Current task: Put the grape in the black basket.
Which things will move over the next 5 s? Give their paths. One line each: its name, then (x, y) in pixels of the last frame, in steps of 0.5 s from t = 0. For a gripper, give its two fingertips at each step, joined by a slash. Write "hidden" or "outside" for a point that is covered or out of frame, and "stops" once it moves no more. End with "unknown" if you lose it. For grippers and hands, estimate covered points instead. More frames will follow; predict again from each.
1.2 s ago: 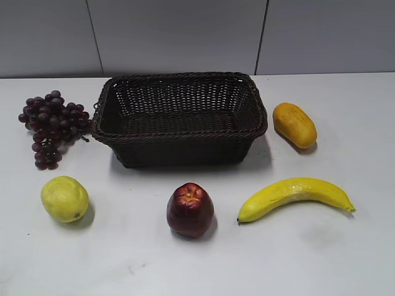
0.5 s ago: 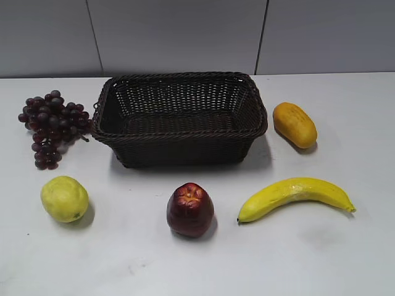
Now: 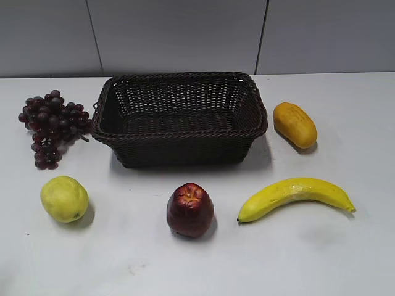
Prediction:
bunch of purple grapes: (54, 126) (54, 126) (55, 126) (56, 127) (57, 127) (87, 96) (116, 66) (146, 35) (159, 91) (153, 105) (140, 111)
robot's left gripper: outside outside outside/(32, 97) (33, 125)/(67, 123) (54, 126)/(66, 125) (41, 96)/(53, 95) outside (142, 2)/(154, 3) (164, 96)/(174, 98) (152, 87)/(181, 95) (69, 36)/(105, 47)

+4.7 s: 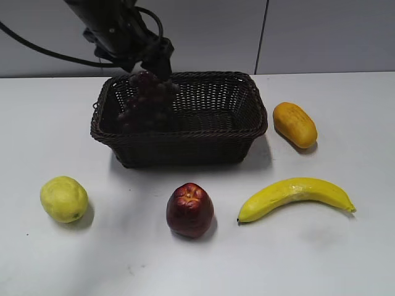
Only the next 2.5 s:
bunch of purple grapes: (147, 106) (140, 111) stops
robot's left gripper: (137, 72)/(168, 81) (1, 8)/(39, 16) outside outside stops

